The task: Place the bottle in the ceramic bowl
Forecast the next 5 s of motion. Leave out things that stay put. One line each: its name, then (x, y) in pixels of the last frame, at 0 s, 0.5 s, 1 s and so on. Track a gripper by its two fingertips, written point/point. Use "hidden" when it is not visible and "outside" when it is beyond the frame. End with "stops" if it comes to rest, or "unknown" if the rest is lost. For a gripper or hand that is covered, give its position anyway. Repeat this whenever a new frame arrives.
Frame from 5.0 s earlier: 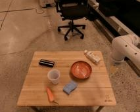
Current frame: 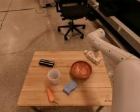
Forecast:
robot's right gripper: (96, 59)/(92, 50) (95, 59)/(91, 50) (94, 59)/(90, 50) (94, 59)/(89, 50) (93, 59)/(89, 51) (93, 59)/(88, 51) (93, 59)/(89, 51) (95, 60)/(93, 51) (97, 61)/(97, 53) (97, 61)/(98, 53) (96, 62)/(96, 54)

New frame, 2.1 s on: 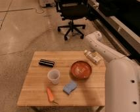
robot's right gripper: (93, 59)/(89, 51) (93, 59)/(88, 51) (93, 59)/(90, 51) (96, 60)/(95, 52) (97, 61)/(97, 53) (97, 61)/(98, 53) (95, 62)/(96, 54) (94, 64)/(95, 56) (95, 64)/(96, 56) (96, 64)/(97, 57) (97, 65)/(98, 57)

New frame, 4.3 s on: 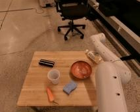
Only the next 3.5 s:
small white bottle: (94, 57) (92, 56) (91, 56) (90, 56) (89, 56) (87, 55) (86, 55) (85, 55)
robot's right gripper: (96, 64)/(97, 56) (97, 65)/(98, 57) (97, 65)/(98, 59) (96, 64)/(97, 61) (95, 65)/(96, 60) (94, 65)/(94, 60) (94, 60)/(94, 59) (92, 58)/(92, 58)

